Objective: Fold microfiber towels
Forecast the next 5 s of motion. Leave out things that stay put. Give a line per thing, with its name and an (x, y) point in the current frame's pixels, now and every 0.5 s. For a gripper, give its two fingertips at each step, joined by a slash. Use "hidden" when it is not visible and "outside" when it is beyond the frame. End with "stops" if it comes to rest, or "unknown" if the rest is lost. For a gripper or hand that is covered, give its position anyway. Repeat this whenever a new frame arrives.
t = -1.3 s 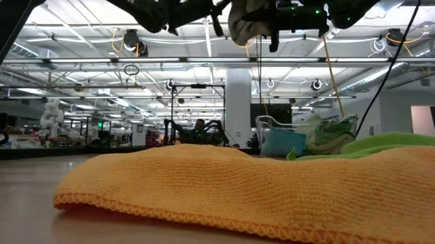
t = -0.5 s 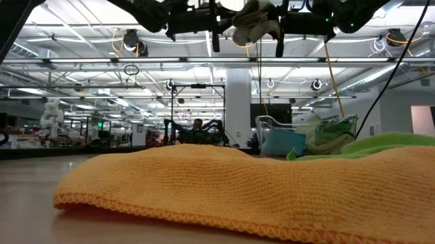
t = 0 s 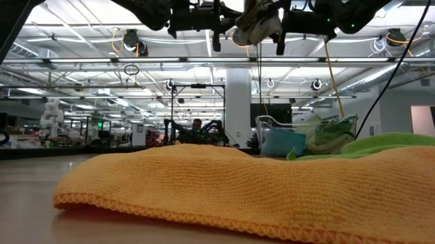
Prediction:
beige microfiber towel: (257, 21) (256, 21) (255, 22) (254, 22) (253, 26) (252, 27) (250, 27) (242, 28) (237, 35) (232, 41) (231, 32)
robot's left gripper: (246, 17)/(246, 15) (241, 21)/(242, 20) (248, 18)/(249, 16) (245, 26)/(246, 24) (248, 23)/(249, 21) (244, 28)/(245, 27) (241, 17)/(242, 16) (232, 16)/(233, 15) (230, 21)/(231, 20) (228, 22)/(229, 21) outside
robot's right gripper: (254, 10)/(252, 27) (256, 5)/(253, 27) (257, 3)/(253, 24) (257, 3)/(253, 24) (253, 6)/(249, 27) (253, 7)/(249, 27) (253, 10)/(249, 30) (253, 7)/(250, 28) (249, 16)/(250, 39) (260, 9)/(267, 28) (251, 2)/(252, 28)

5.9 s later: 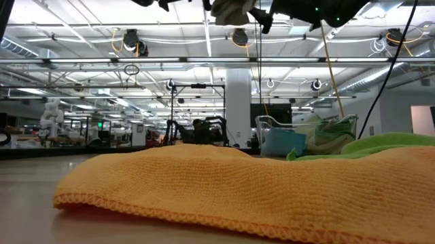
beige microfiber towel: (231, 9) (233, 12) (235, 15) (235, 19) (236, 23) (238, 27) (238, 30) (238, 27) (239, 21) (237, 14) (238, 3)
robot's left gripper: outside outside outside outside (227, 1)/outside (232, 28)/(238, 6) (239, 24)/(241, 11) (237, 19)/(237, 16) (236, 12)/(237, 9) outside outside
robot's right gripper: outside/(243, 4) outside outside (243, 4)/(243, 6) (244, 3)/(243, 6) (244, 16)/(244, 19) (244, 15)/(243, 18) (247, 9)/(246, 18) (250, 2)/(253, 31) outside/(251, 20) outside

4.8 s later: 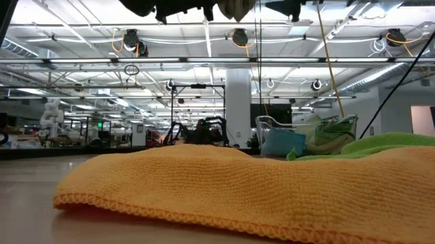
beige microfiber towel: (236, 4) (242, 2) (247, 6) (248, 8) (247, 10) (256, 18) (268, 60) (272, 91) (275, 123) (277, 132) (277, 132)
robot's left gripper: outside outside outside outside outside (230, 15)/outside (213, 30)/(218, 18) (210, 37)/(214, 28) stops
robot's right gripper: outside/(264, 4) outside outside outside/(249, 0) outside (256, 9)/(257, 12) (267, 50)/(269, 54) (270, 90)/(272, 93) (276, 123)/(279, 126) (277, 131)/(286, 137) (287, 109)/(298, 115)

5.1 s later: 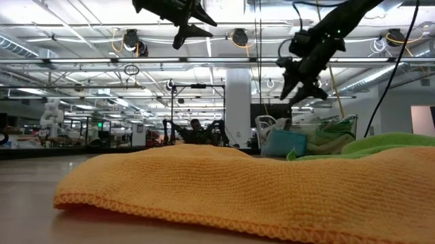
orange microfiber towel: (260, 190) (260, 190) (260, 190) (260, 190) (260, 190) (260, 190) (260, 191) (261, 191) (266, 190) (266, 190) (272, 182)
robot's left gripper: (212, 35)/(216, 25) (213, 35)/(216, 25) (214, 34)/(218, 24) (210, 40)/(214, 30) (199, 61)/(200, 42) (170, 121)/(170, 103) (153, 150)/(149, 143) (142, 170)/(141, 170) (153, 164)/(153, 161) (154, 162)/(156, 162) (172, 134)/(172, 134)
robot's right gripper: (282, 102)/(290, 107) (283, 126)/(283, 126) (288, 143)/(288, 143) (292, 107)/(292, 107) (295, 51)/(295, 51) (311, 19)/(311, 19) (308, 30)/(308, 30) (311, 35)/(311, 35) (313, 37)/(313, 37) (315, 35)/(315, 35) (307, 32)/(307, 32)

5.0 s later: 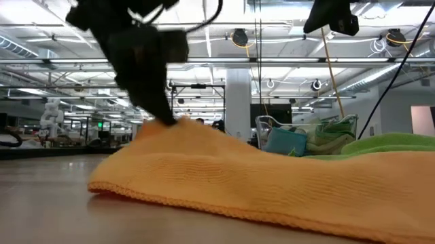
orange microfiber towel: (272, 182) (222, 110) (245, 69) (242, 59) (244, 47) (248, 32) (261, 49) (281, 80) (289, 76) (224, 61) (224, 59)
robot's left gripper: (172, 134)/(172, 134) (201, 2)/(201, 2) outside outside outside outside outside (165, 55)/(165, 55) (186, 69)/(189, 60) (220, 7)/outside (204, 31)/(215, 19)
robot's right gripper: (307, 32)/(307, 32) (277, 8)/(277, 8) outside/(251, 9) outside outside outside outside outside outside outside outside

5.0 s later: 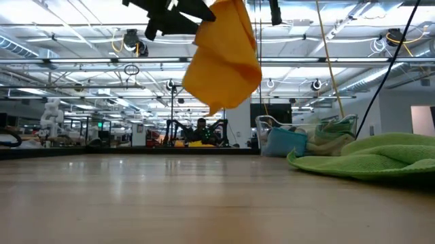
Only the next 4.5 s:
orange microfiber towel: (224, 59) (226, 65) (215, 66) (208, 91) (202, 112) (199, 121) (194, 125) stops
robot's left gripper: (204, 31)/(215, 19) (212, 41)/(212, 40) (191, 12)/(192, 12) (172, 27)/(172, 26) (180, 24)/(180, 24) (155, 58)/(156, 57) (153, 68)/(153, 68) stops
robot's right gripper: outside outside outside (259, 43)/(266, 56) (250, 80)/(256, 90) (247, 133)/(255, 137) (245, 156)/(252, 162) (240, 164)/(248, 168) (242, 166)/(245, 168) (247, 148)/(248, 151)

